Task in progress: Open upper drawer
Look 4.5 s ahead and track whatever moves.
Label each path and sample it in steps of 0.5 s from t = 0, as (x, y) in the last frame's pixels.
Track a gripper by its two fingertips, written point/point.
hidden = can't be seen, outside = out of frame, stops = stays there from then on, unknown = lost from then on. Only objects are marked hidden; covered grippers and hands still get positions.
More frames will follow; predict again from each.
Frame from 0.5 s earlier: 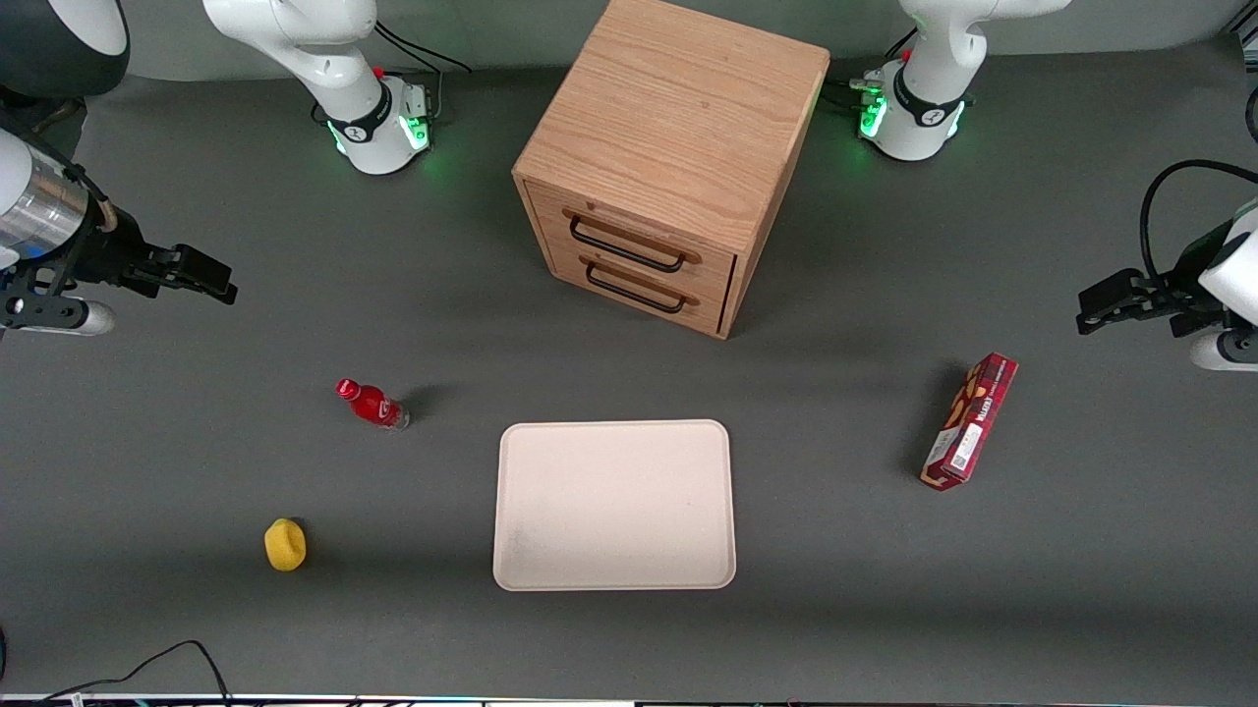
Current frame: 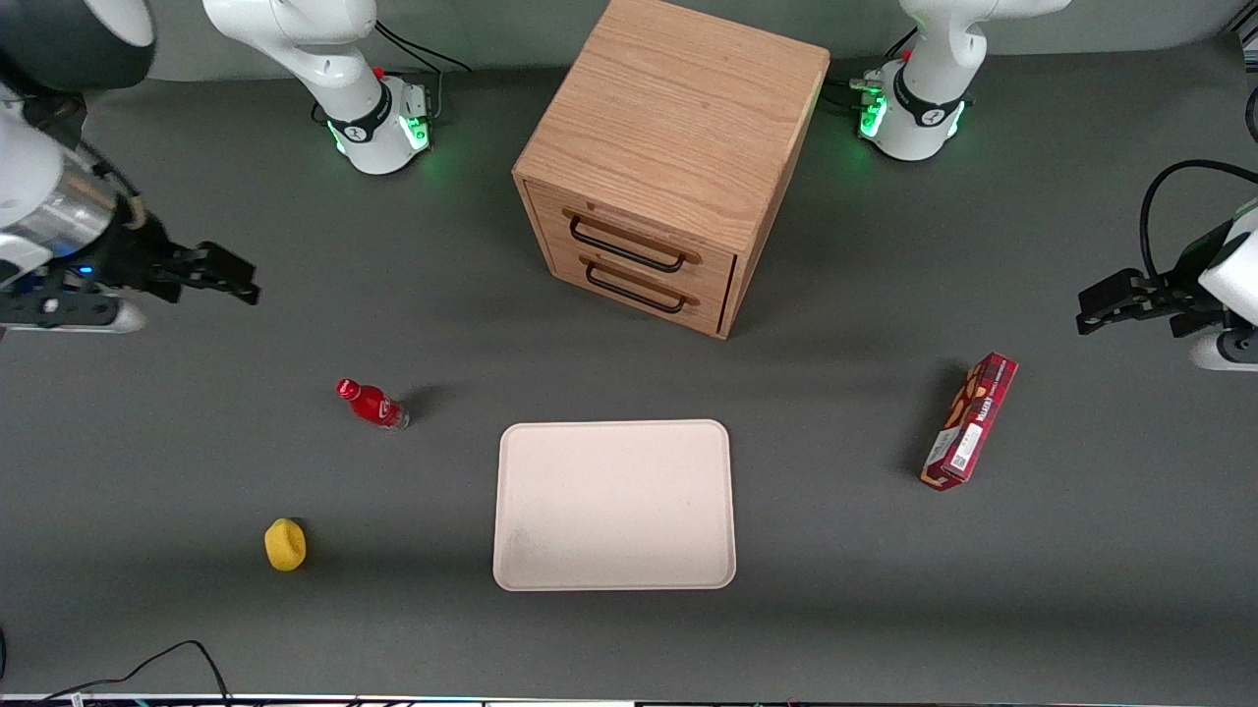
wooden upper drawer with black handle: (662, 161) (662, 161) (662, 161) (662, 161) (662, 163) (650, 190) (636, 221) (617, 265) (599, 301) (596, 311)
gripper: (181, 296)/(253, 298) (411, 298)/(472, 252) (575, 298)/(609, 241) (597, 295)/(625, 239) (601, 308)/(627, 253) (593, 331)/(616, 274) (562, 373)/(589, 318) (533, 424)/(568, 369) (497, 465)/(537, 410) (495, 471)/(536, 416)

